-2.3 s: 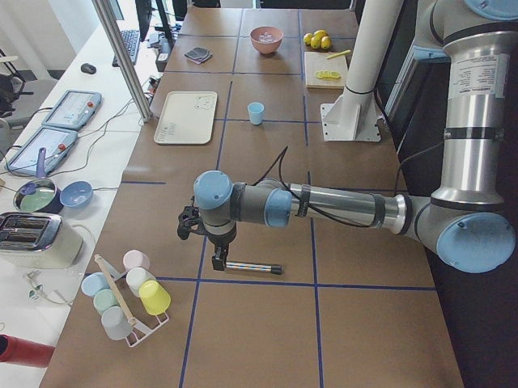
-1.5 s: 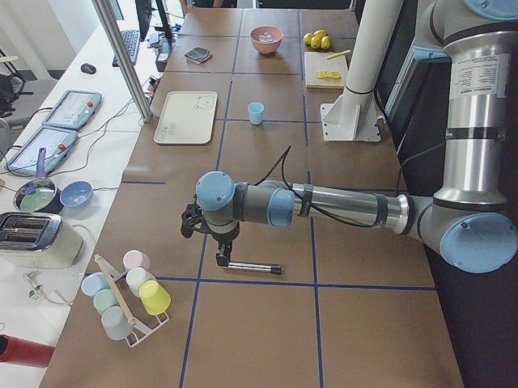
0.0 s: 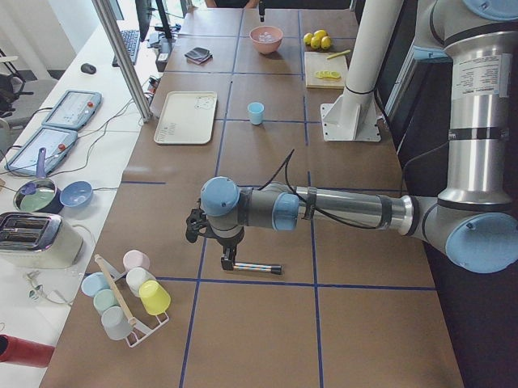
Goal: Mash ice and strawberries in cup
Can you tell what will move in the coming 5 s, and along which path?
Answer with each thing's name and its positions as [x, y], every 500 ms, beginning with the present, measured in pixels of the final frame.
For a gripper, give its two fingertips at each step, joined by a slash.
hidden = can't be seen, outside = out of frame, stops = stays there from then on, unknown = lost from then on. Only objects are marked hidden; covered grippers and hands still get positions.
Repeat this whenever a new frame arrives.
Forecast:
robot's left gripper: [232, 264]/[236, 236] [233, 264]/[237, 236] [232, 263]/[237, 235] [232, 262]/[237, 234] [232, 261]/[237, 233] [232, 260]/[237, 232] [231, 260]/[237, 232] [231, 260]/[236, 232] [230, 259]/[236, 231] [226, 253]/[233, 227] [225, 253]/[233, 226]
robot's right gripper: [262, 21]/[263, 14] [268, 28]/[273, 22] [269, 38]/[274, 31] [268, 39]/[274, 32] [268, 40]/[274, 34] [270, 39]/[272, 36] [268, 36]/[270, 34] [258, 36]/[260, 35] [254, 59]/[257, 58] [254, 85]/[257, 84] [255, 98]/[258, 97]

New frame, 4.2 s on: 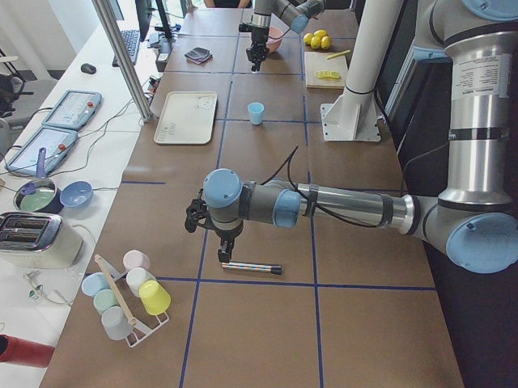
robot's right gripper: [254, 71]/[257, 70] [254, 93]/[258, 93] [255, 100]/[258, 99] [255, 103]/[264, 100] [249, 74]/[261, 70] [255, 44]/[261, 38] [266, 36]/[265, 28] [270, 35]/[265, 26] [269, 36]/[264, 27] [266, 39]/[261, 29] [265, 39]/[261, 31]

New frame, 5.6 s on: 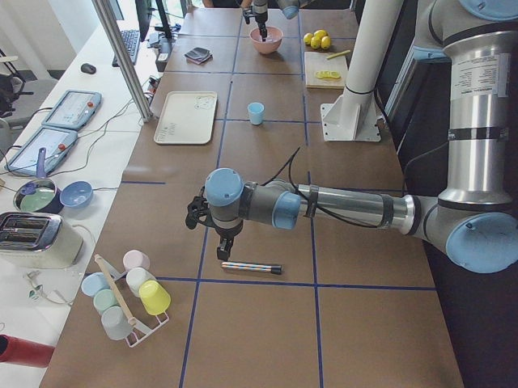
robot's right gripper: [264, 40]/[262, 33] [262, 37]/[261, 35] [258, 37]/[257, 35] [261, 61]/[261, 60] [259, 91]/[260, 89] [256, 105]/[257, 103] [255, 106]/[258, 102] [252, 93]/[258, 87] [261, 53]/[264, 48] [272, 36]/[271, 29] [270, 33]/[269, 26]

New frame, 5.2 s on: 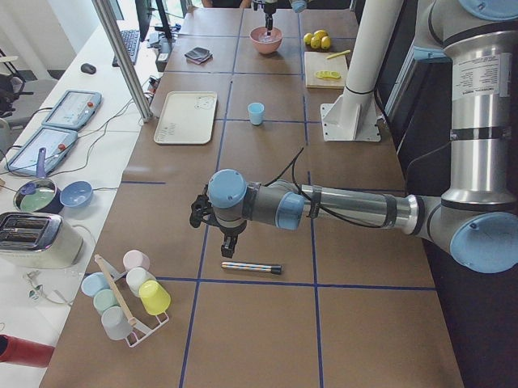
robot's left gripper: [231, 251]/[239, 224] [234, 252]/[241, 225] [236, 250]/[243, 223] [237, 250]/[244, 223] [238, 247]/[244, 219] [237, 246]/[243, 218] [237, 246]/[243, 219] [237, 246]/[243, 219] [237, 247]/[244, 220] [238, 248]/[245, 221] [236, 240]/[243, 214]
robot's right gripper: [269, 34]/[267, 27] [268, 36]/[266, 29] [267, 35]/[267, 33] [263, 30]/[262, 28] [253, 33]/[254, 32] [253, 65]/[255, 64] [252, 94]/[254, 93] [254, 101]/[256, 100] [254, 103]/[259, 100] [253, 101]/[261, 97] [248, 74]/[257, 72]

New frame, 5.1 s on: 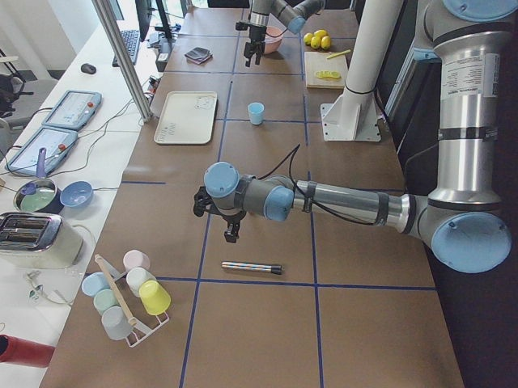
red strawberry: hidden hidden [253, 211] [253, 211] [252, 211] [251, 206] [248, 191] hidden hidden hidden hidden
robot's left gripper: [236, 237]/[242, 212] [238, 221]/[242, 199] [247, 215]/[250, 196] [250, 216]/[253, 199] [250, 218]/[253, 201] [250, 212]/[251, 205] [247, 189]/[248, 183] [247, 135]/[248, 129] [255, 108]/[255, 102] [254, 105]/[255, 99] [253, 107]/[254, 98]
robot's right gripper: [248, 68]/[256, 66] [257, 29]/[261, 26] [269, 16]/[269, 11] stops

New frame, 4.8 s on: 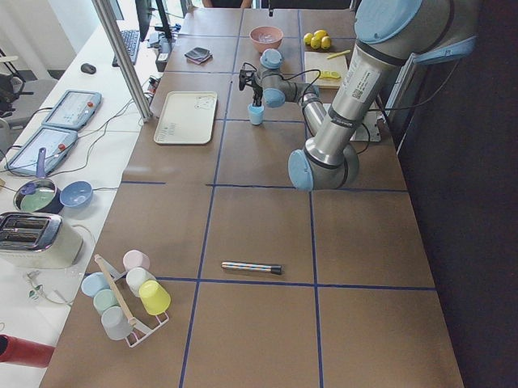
steel muddler with black tip: [252, 267] [252, 267] [252, 267] [252, 267] [252, 267] [252, 267] [252, 267] [252, 267] [251, 250] [250, 207] [248, 163]
robot's left gripper: [254, 105]/[255, 99] [250, 110]/[251, 94] [237, 138]/[242, 122] [229, 200]/[236, 181] [233, 258]/[239, 236] [238, 272]/[242, 250] [238, 276]/[242, 253] [235, 279]/[239, 257] [234, 274]/[236, 259] [228, 253]/[230, 246] [228, 176]/[231, 170]

